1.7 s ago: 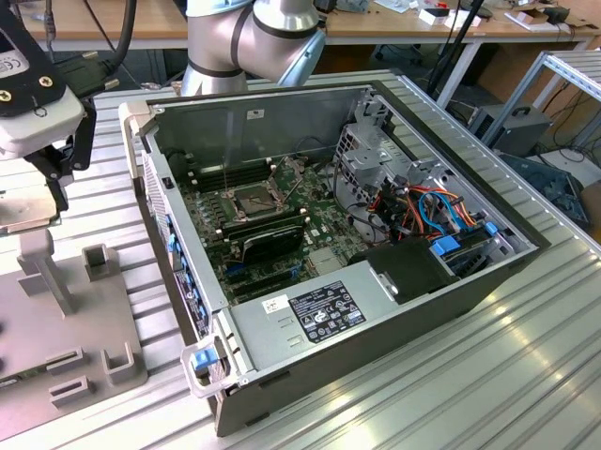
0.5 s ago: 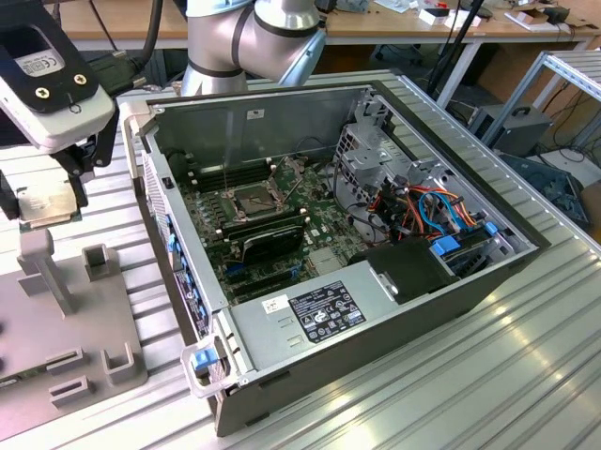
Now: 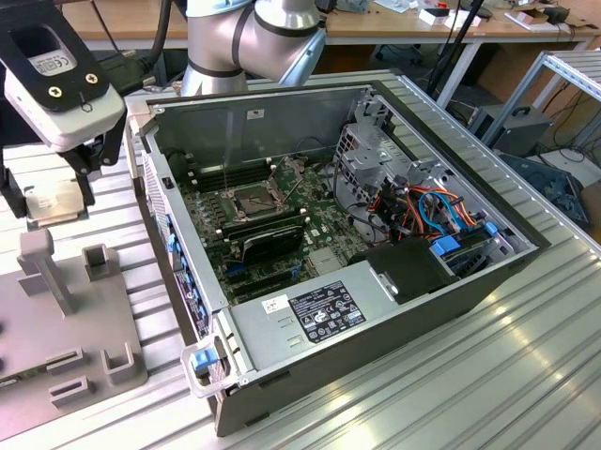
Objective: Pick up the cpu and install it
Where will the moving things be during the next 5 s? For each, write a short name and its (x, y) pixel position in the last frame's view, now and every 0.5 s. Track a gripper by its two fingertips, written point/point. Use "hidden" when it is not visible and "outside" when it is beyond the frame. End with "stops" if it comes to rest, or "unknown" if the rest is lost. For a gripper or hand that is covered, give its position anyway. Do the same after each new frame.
silver square CPU: (54, 202) (58, 202) (60, 202) (61, 202) (63, 200) (68, 200) (73, 199) (79, 198) (84, 197) (88, 196) (92, 195)
gripper: (85, 202)/(27, 214) (90, 202)/(33, 213) (90, 201)/(33, 212) (91, 201)/(34, 212) (92, 201)/(35, 212) (97, 200)/(41, 211) (103, 199)/(48, 209) (106, 198)/(51, 209) (107, 198)/(51, 209) (108, 198)/(53, 208) (119, 196)/(65, 206)

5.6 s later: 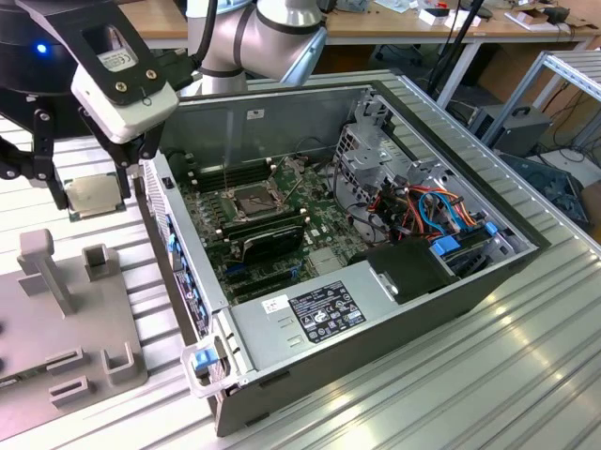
silver square CPU: (95, 195) (104, 193) (112, 192) (122, 190) (129, 188) (132, 188) (134, 188) (138, 187) (145, 186) (154, 184) (163, 182)
gripper: (122, 195)/(68, 205) (130, 193)/(77, 203) (137, 192)/(85, 202) (147, 190)/(97, 199) (156, 188)/(106, 197) (159, 187)/(109, 197) (159, 187)/(109, 197) (160, 187)/(111, 196) (168, 185)/(120, 194) (177, 183)/(130, 192) (185, 182)/(139, 191)

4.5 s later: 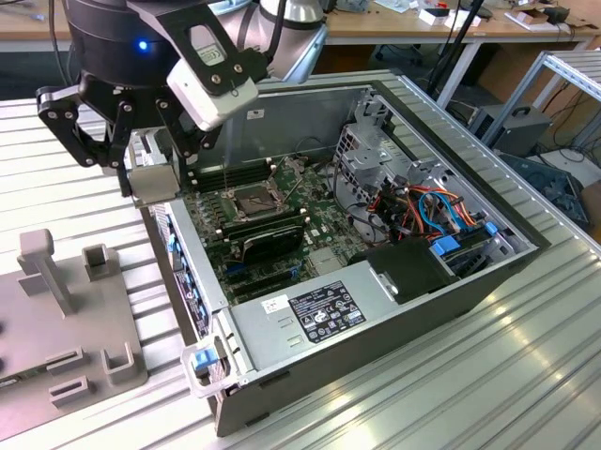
silver square CPU: (154, 184) (163, 182) (173, 180) (185, 178) (197, 176) (209, 173) (224, 170) (235, 169) (244, 167) (253, 165) (262, 163)
gripper: (177, 183)/(130, 192) (185, 182)/(139, 191) (194, 180)/(149, 189) (207, 177)/(163, 186) (219, 175)/(176, 183) (230, 173)/(187, 181) (242, 170)/(202, 178) (253, 168)/(213, 175) (262, 166)/(223, 173) (271, 164)/(233, 171) (280, 162)/(242, 169)

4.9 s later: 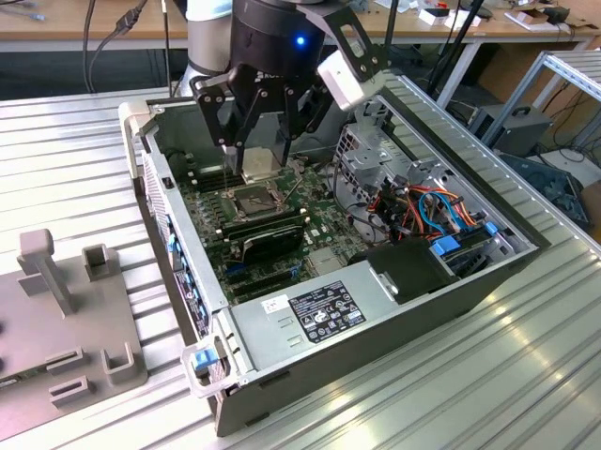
silver square CPU: (259, 164) (275, 161) (290, 158) (301, 156) (310, 155) (316, 154) (316, 154) (317, 154) (317, 154) (320, 153) (324, 152)
gripper: (278, 162)/(240, 170) (291, 160)/(255, 166) (305, 157)/(270, 163) (316, 155)/(282, 161) (325, 153)/(292, 159) (328, 152)/(296, 158) (329, 152)/(296, 158) (329, 152)/(296, 158) (329, 152)/(297, 158) (333, 151)/(301, 157) (335, 151)/(303, 157)

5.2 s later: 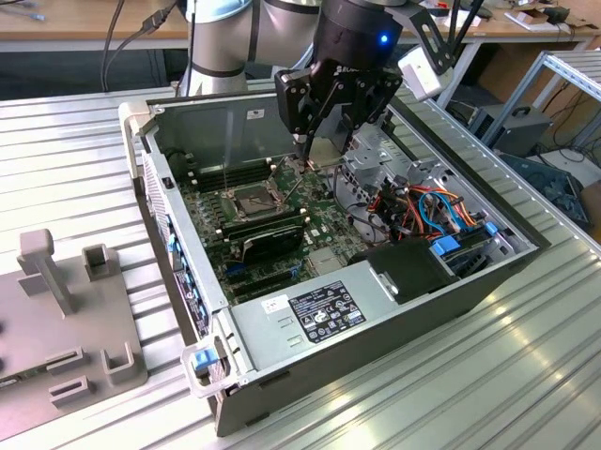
silver square CPU: (325, 152) (325, 152) (326, 152) (324, 151) (316, 146) (307, 143) (299, 142) (294, 143) (289, 144) (286, 147) (282, 149)
gripper: (335, 151)/(303, 157) (335, 151)/(303, 157) (338, 151)/(306, 157) (335, 149)/(303, 155) (327, 144)/(296, 150) (316, 141)/(286, 146) (309, 140)/(280, 145) (303, 140)/(275, 145) (299, 142)/(271, 147) (298, 146)/(270, 151) (294, 149)/(267, 154)

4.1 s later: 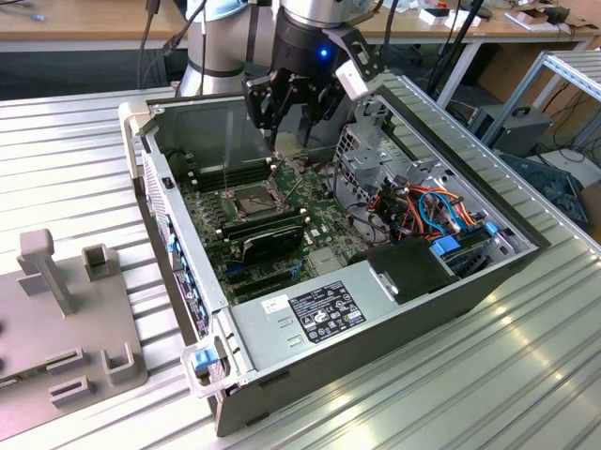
silver square CPU: (288, 144) (285, 147) (282, 150) (278, 152) (275, 155) stops
gripper: (299, 143)/(271, 148) (297, 147)/(269, 152) (293, 149)/(266, 154) (289, 151)/(262, 156) (286, 153)/(260, 157) (286, 153)/(259, 158) stops

